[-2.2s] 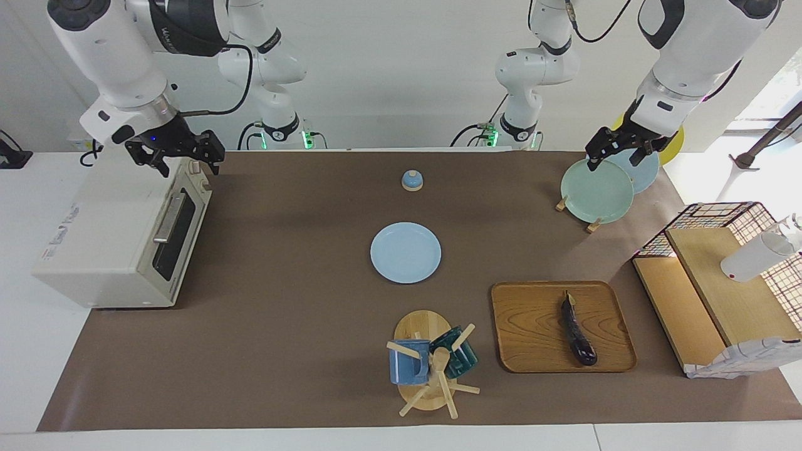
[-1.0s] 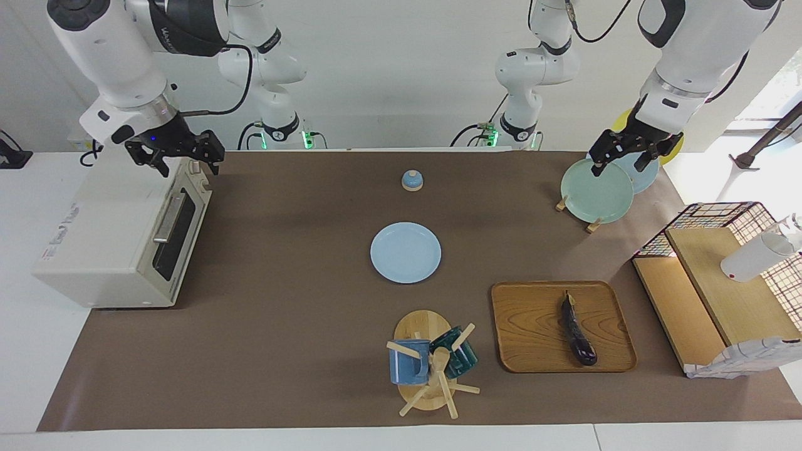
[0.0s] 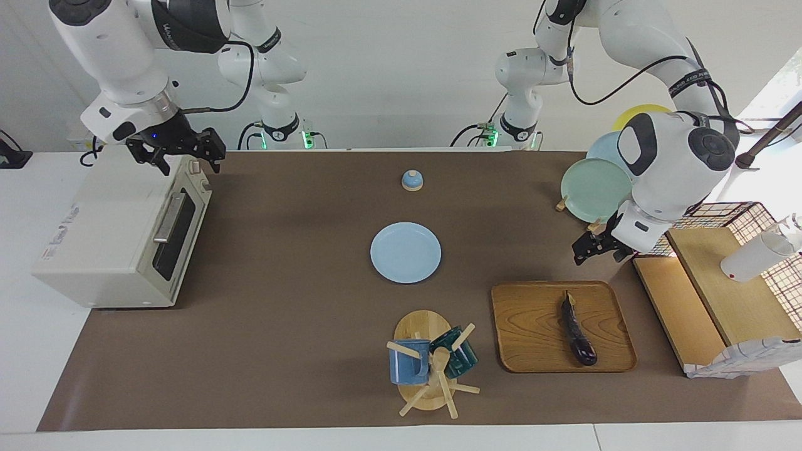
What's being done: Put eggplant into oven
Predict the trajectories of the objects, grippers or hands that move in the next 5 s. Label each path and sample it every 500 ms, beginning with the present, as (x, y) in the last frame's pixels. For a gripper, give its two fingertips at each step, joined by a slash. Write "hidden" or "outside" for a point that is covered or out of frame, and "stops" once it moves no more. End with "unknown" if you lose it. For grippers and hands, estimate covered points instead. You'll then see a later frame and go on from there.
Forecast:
dark purple eggplant: (578, 332) (578, 332) (578, 332) (578, 332) (577, 330) (559, 311) (496, 268) (452, 258) (415, 251) (410, 252) (402, 252)
oven door with glass window: (178, 237) (178, 237) (178, 237) (178, 237) (178, 237) (183, 239) (198, 244) (210, 249) (219, 253) stops
robot's left gripper: (581, 262)/(618, 258) (569, 287)/(605, 285) (562, 315)/(597, 315) (556, 318)/(588, 318) (566, 319)/(577, 320) (558, 297)/(568, 297) (462, 249)/(473, 249) (412, 241)/(422, 242) (406, 245)/(416, 245) (411, 245)/(438, 245) (492, 233)/(528, 231)
robot's right gripper: (169, 172)/(215, 170) (171, 172)/(218, 169) (183, 200)/(205, 197) (177, 203)/(177, 203) (173, 211)/(173, 211) (181, 215)/(182, 215) (231, 234)/(231, 234) (259, 250)/(259, 250) (267, 250)/(275, 249) (262, 244)/(295, 239) (317, 237)/(353, 228)

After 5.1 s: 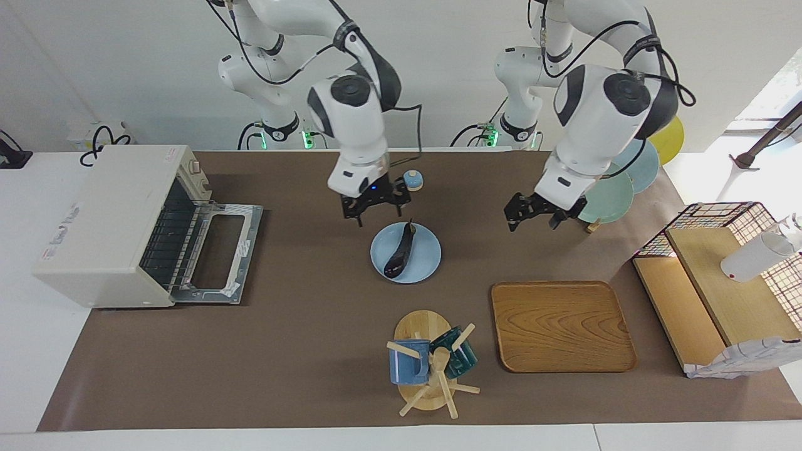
dark purple eggplant: (400, 252) (402, 252) (403, 252) (399, 251) (353, 246) (256, 240) (186, 236) (176, 238) (182, 242) stops
light blue plate: (406, 252) (406, 252) (406, 252) (402, 251) (355, 244) (262, 235) (194, 230) (178, 233) stops
robot's left gripper: (513, 229)/(550, 227) (575, 197)/(613, 195) (584, 167)/(624, 163) (579, 168)/(618, 164) (591, 172)/(632, 170) stops
robot's right gripper: (352, 228)/(388, 218) (444, 250)/(473, 244) (436, 258)/(462, 254) (436, 254)/(442, 254) (400, 242)/(401, 242) (301, 238)/(302, 238) (225, 222)/(226, 222) (201, 228)/(203, 228) (195, 229)/(221, 228) (272, 257)/(272, 257) (262, 261)/(263, 261)

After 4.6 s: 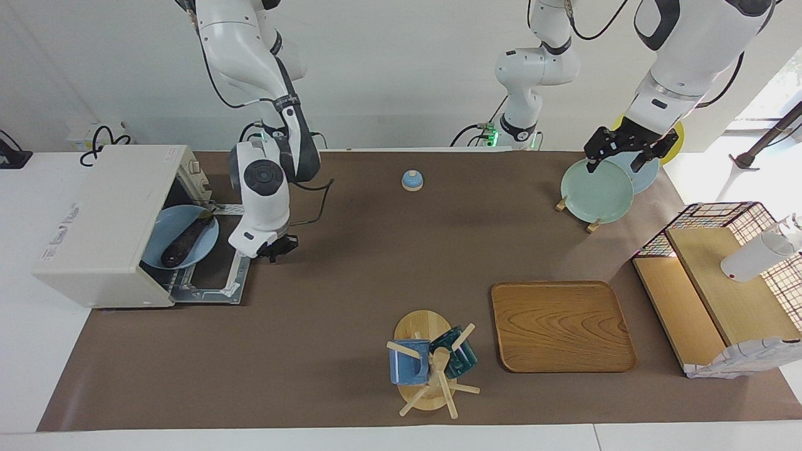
dark purple eggplant: (184, 242) (184, 242) (182, 239) (170, 242) (164, 243) (164, 243) hidden hidden hidden hidden hidden
light blue plate: (179, 237) (179, 237) (177, 236) (160, 237) (153, 238) (153, 238) (146, 236) stops
oven door with glass window: (219, 253) (219, 253) (217, 251) (194, 243) (184, 239) (184, 239) (179, 237) stops
robot's right gripper: (270, 261)/(270, 261) (260, 260)/(261, 260) (246, 252)/(247, 252) (182, 222)/(183, 222) (189, 212)/(191, 211) (214, 229)/(215, 229) (193, 221)/(197, 220) (180, 211)/(211, 205) (189, 190)/(235, 181) stops

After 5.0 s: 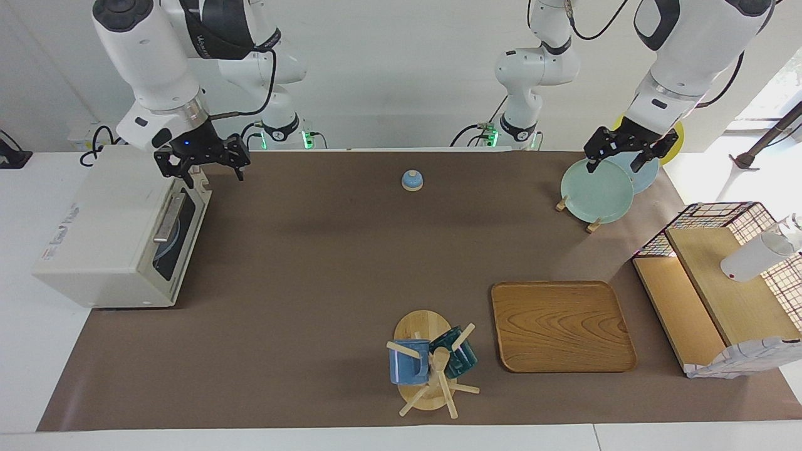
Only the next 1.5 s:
robot's right gripper: (191, 185)/(237, 178) (180, 184)/(226, 179) (173, 181)/(219, 177) (173, 179)/(219, 174)

